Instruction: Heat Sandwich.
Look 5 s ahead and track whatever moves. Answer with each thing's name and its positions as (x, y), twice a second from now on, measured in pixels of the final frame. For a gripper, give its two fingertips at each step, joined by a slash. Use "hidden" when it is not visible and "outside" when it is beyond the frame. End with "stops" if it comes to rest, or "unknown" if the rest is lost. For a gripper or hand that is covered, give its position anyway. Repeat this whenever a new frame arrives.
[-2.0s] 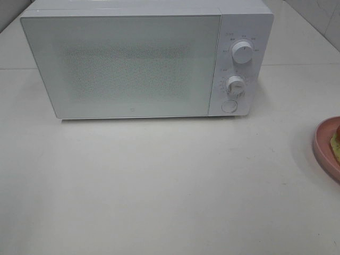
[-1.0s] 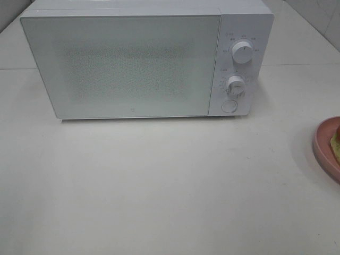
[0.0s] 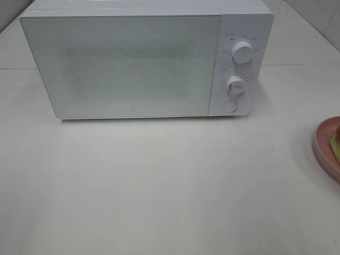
black robot gripper: outside outside outside (309, 67)/(337, 59) (291, 76)/(331, 70) (264, 87)/(310, 80) (244, 107)/(290, 103) (237, 126)/(283, 124) (241, 122)/(265, 132) (250, 120)/(257, 138) (255, 123)/(253, 139)

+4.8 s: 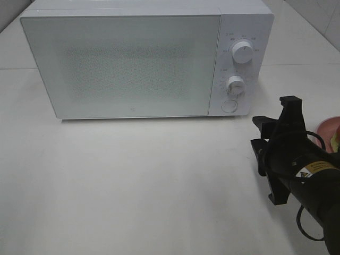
white microwave door: (127, 67) (127, 67) (127, 67) (127, 67) (127, 67) (127, 67) (127, 67) (127, 67) (125, 72) (117, 91) (89, 113)
black robot gripper: (256, 120)/(253, 142) (253, 129)/(253, 133) (248, 120)/(248, 124) (241, 113)/(241, 117) (229, 110)/(229, 113) (221, 108)/(222, 112) (225, 107)/(226, 110) (228, 105)/(228, 109) stops

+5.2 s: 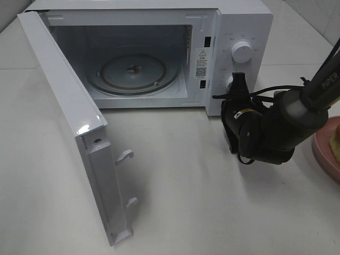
black robot gripper: (227, 104)/(227, 108) (226, 104)/(226, 108) (223, 106)/(224, 109) (226, 121)/(228, 125) (230, 136)/(232, 140) (252, 160)/(256, 162) (304, 169)/(309, 170) (325, 148)/(335, 145) (314, 160)/(339, 150) (307, 163)/(336, 153) (299, 168)/(332, 157)

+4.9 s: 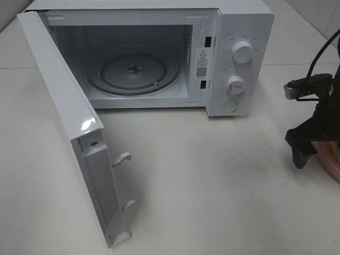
pink plate: (330, 149) (330, 149) (330, 149) (332, 150) (336, 151) hidden hidden hidden (332, 133) (327, 143) (320, 154)
sandwich: (336, 143) hidden hidden hidden hidden hidden hidden hidden hidden (333, 132) (324, 132)
black robot gripper: (299, 167)/(332, 156) (301, 172)/(334, 160) (310, 174)/(327, 165) (317, 172)/(328, 166) (329, 171)/(335, 167) (336, 162)/(339, 159) (338, 157)/(339, 154) (338, 161)/(339, 157) (337, 156)/(339, 150) (337, 155)/(339, 148) (337, 153)/(339, 143)

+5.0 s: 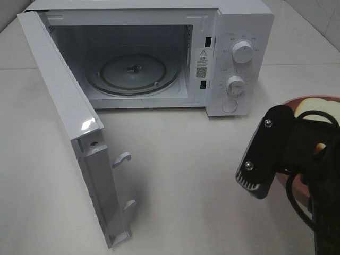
pink plate: (320, 154) (300, 172) (274, 174) (250, 180) (241, 169) (230, 149) (222, 138) (208, 134) (183, 125) (163, 115) (146, 107)
sandwich: (324, 132) (305, 147) (267, 155) (237, 162) (231, 153) (225, 136) (222, 126) (207, 123) (183, 114) (161, 105) (145, 98)
black robot gripper: (337, 153)/(339, 143) (332, 149)/(334, 138) (303, 149)/(301, 138) (277, 154)/(274, 142) (269, 139)/(266, 128) (262, 121)/(260, 109) (260, 111)/(257, 99) (244, 109)/(242, 97) (219, 99)/(216, 87) (194, 89)/(192, 78) (174, 81)/(172, 71)

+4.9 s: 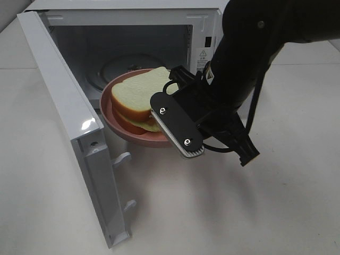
pink plate: (147, 108) (139, 102) (132, 96) (125, 90) (125, 84) (125, 78) (127, 74) (131, 70) (133, 68) stops
sandwich: (146, 99) (138, 94) (131, 90) (124, 85) (123, 78) (123, 73) (126, 68) (130, 64) (132, 63) stops
black robot gripper: (176, 82)/(174, 72) (165, 77)/(163, 67) (154, 72)/(152, 63) (145, 68)/(143, 59) (144, 67)/(142, 59) (142, 65)/(141, 57) (144, 63)/(142, 55) (147, 61)/(145, 54) (148, 62)/(146, 54) (148, 70)/(147, 50) (148, 74)/(146, 48)

